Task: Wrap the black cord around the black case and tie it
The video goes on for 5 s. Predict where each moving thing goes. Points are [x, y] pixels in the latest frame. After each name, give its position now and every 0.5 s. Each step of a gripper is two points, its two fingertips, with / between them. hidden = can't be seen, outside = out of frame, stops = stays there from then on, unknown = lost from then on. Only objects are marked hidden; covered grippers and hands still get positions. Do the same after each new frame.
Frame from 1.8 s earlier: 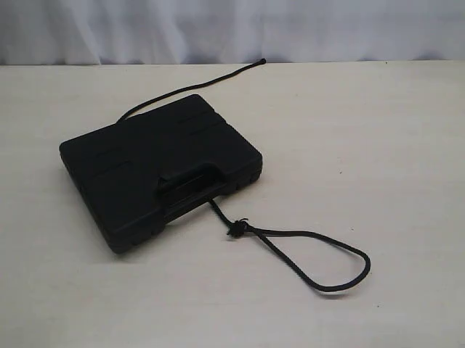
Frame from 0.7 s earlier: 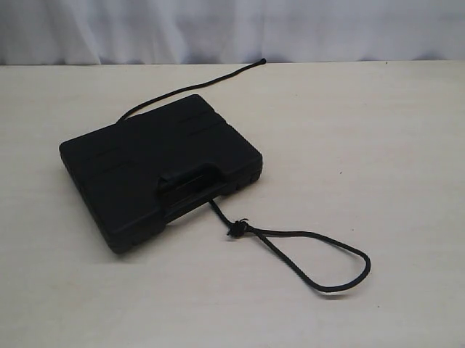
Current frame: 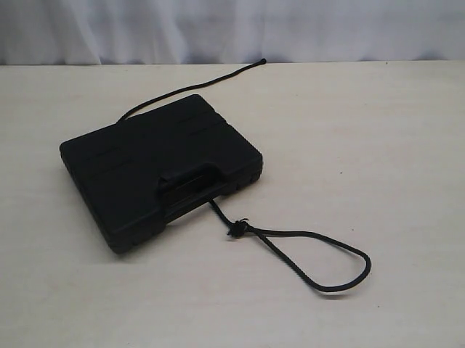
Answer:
black plastic case: [161, 171] [161, 171] [161, 171] [161, 171] [156, 166] [174, 154] [175, 149] [175, 146] [173, 142] [170, 138] [167, 137]
black cord with knotted loop: [231, 197] [231, 197] [231, 197] [231, 197] [228, 196] [243, 204] [247, 208] stops
robot's left gripper: outside [158, 156]/[159, 158] [205, 202]/[211, 231] [211, 190]/[218, 218] [195, 200]/[199, 211] [199, 158]/[204, 171] [196, 139]/[203, 153] [194, 137]/[200, 151] [194, 125]/[200, 139] [188, 127]/[194, 142] [186, 125]/[192, 140]
robot's right gripper: outside outside outside outside outside outside outside [350, 75]/[393, 41] [286, 146]/[301, 90] [270, 149]/[265, 96] [273, 127]/[263, 78]

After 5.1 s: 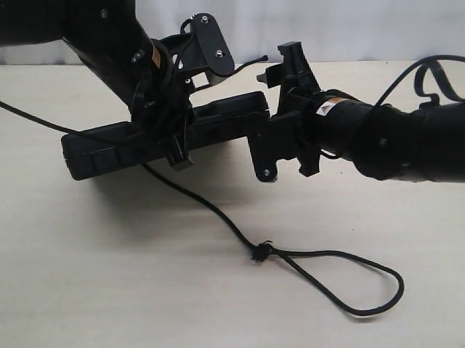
black plastic case: [166, 137] [157, 135] [159, 135] [162, 136] [160, 136] [170, 133] [178, 131] [180, 130] [180, 130] [182, 128] [184, 125]
black cord with knotted loop: [248, 209] [244, 207] [245, 207] [246, 208] [246, 208] [253, 210] [257, 212] stops
robot's left gripper: [186, 124]/[191, 140] [177, 118]/[182, 134] [181, 118]/[186, 133] [182, 120]/[188, 136] [174, 80]/[187, 122] [71, 66]/[79, 121] [112, 93]/[123, 144] [107, 101]/[115, 155] [116, 105]/[127, 179] [129, 113]/[138, 161] [122, 109]/[130, 152]
robot's right gripper: [270, 127]/[260, 78] [240, 125]/[238, 78] [237, 131]/[239, 72] [236, 136]/[238, 88] [236, 137]/[237, 90] [240, 136]/[240, 89] [257, 132]/[258, 86] [258, 133]/[259, 86] [258, 134]/[259, 87] [257, 133]/[261, 87] [254, 131]/[264, 86]

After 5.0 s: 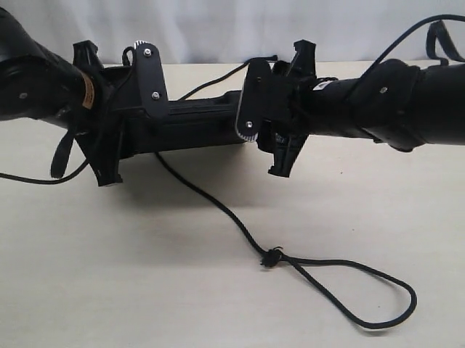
black plastic case: [184, 125] [178, 140] [176, 155] [174, 160] [178, 165] [183, 169] [178, 166] [160, 131] [160, 119] [158, 117] [156, 117]
black cord with knotted loop: [258, 213] [262, 217] [271, 226] [271, 226] [269, 223] [266, 221] [255, 200] [248, 154] [242, 147] stops
robot's left gripper: [122, 109]/[130, 152] [112, 126]/[129, 165] [114, 140]/[134, 179] [110, 137]/[133, 176] [134, 157]/[156, 197] [135, 156]/[157, 196] [120, 140]/[148, 176] [112, 113]/[149, 138] [123, 100]/[160, 122] [119, 100]/[158, 122] [118, 100]/[156, 122]
robot's right gripper: [254, 131]/[264, 86] [347, 32]/[413, 10] [298, 77]/[318, 66] [314, 145]/[316, 143] [333, 281]/[348, 255] [306, 305]/[318, 284] [281, 241]/[283, 238] [286, 175]/[287, 172] [278, 167]/[292, 151] [272, 159]/[307, 157] [275, 161]/[293, 191]

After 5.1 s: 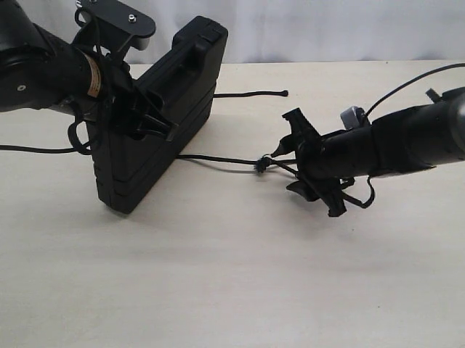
black plastic case: [156, 117] [156, 117] [156, 117] [156, 117] [160, 114] [164, 111] [164, 107] [164, 107] [164, 107] [164, 108] [165, 113]
black cord with knotted loop: [240, 146] [240, 146] [243, 147] [236, 125] [220, 141] [203, 157] [195, 152] [185, 146] [173, 136] [175, 121] [176, 115]
robot's left gripper: [118, 101]/[156, 122] [118, 101]/[157, 122] [118, 102]/[157, 122] [116, 102]/[155, 123] [115, 97]/[150, 125] [120, 92]/[147, 128] [118, 84]/[140, 123] [118, 84]/[140, 123] [119, 85]/[141, 125] [118, 86]/[140, 125] [122, 91]/[140, 133]
robot's right gripper: [276, 155]/[291, 187] [263, 154]/[273, 184] [284, 160]/[286, 164] [288, 131]/[292, 131] [253, 184]/[255, 180] [245, 206]/[247, 203] [226, 193]/[229, 191] [203, 182]/[207, 182] [172, 160]/[176, 160] [183, 135]/[187, 134] [187, 122]/[190, 121]

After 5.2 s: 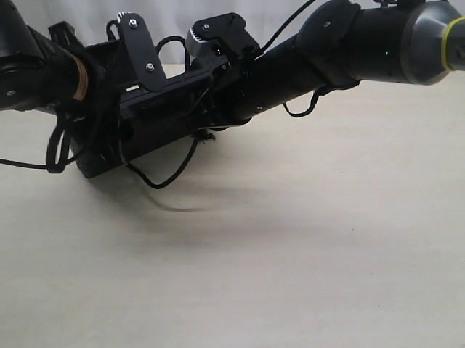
black plastic case: [166, 115] [166, 121] [166, 121] [166, 122] [170, 138] [177, 163] [177, 163] [177, 163] [177, 163] [182, 162] [192, 163]
black cord with knotted loop: [177, 114] [177, 115] [177, 115] [178, 117] [179, 118] [182, 119] [182, 119] [182, 119] [182, 119] [186, 121] [194, 125]
robot's left gripper: [106, 83]/[126, 131] [95, 35]/[125, 87] [130, 56]/[154, 72] [173, 66]/[192, 80] [185, 64]/[185, 65] [192, 72]/[193, 73] [191, 69]/[192, 70] [190, 68]/[191, 69] [184, 60]/[194, 68] [105, 80]/[129, 94] [120, 137]/[141, 147]
robot's right gripper: [189, 121]/[192, 119] [189, 124]/[192, 122] [189, 126]/[192, 124] [189, 130]/[192, 128] [190, 144]/[216, 128] [231, 138]/[257, 113] [229, 168]/[254, 137] [185, 161]/[216, 137] [193, 147]/[199, 143] [212, 151]/[218, 148] [238, 157]/[244, 154]

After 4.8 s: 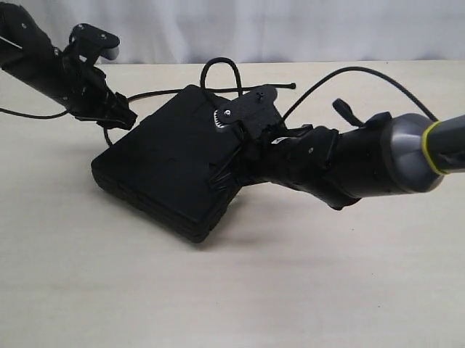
black plastic case: [186, 162] [201, 165] [225, 169] [225, 169] [225, 169] [225, 169] [222, 170] [217, 172] stops
black cord with knotted loop: [191, 124] [199, 128] [200, 133] [200, 133] [197, 135] [184, 143] [163, 158] [147, 164] stops
robot's left gripper: [112, 114]/[135, 126] [131, 172]/[141, 177] [123, 132]/[130, 136] [110, 108]/[130, 118] [123, 123]/[141, 133] [102, 152]/[103, 153] [34, 200]/[36, 201] outside/[12, 217] [61, 126]/[80, 141] [91, 139]/[108, 149] [107, 136]/[108, 136]
robot's right gripper: [237, 157]/[243, 153] [265, 150]/[271, 147] [276, 148]/[282, 144] [276, 148]/[282, 144] [275, 148]/[282, 145] [275, 149]/[281, 146] [275, 149]/[281, 146] [274, 150]/[280, 147] [273, 150]/[280, 147] [271, 152]/[277, 149] [266, 156]/[272, 152]

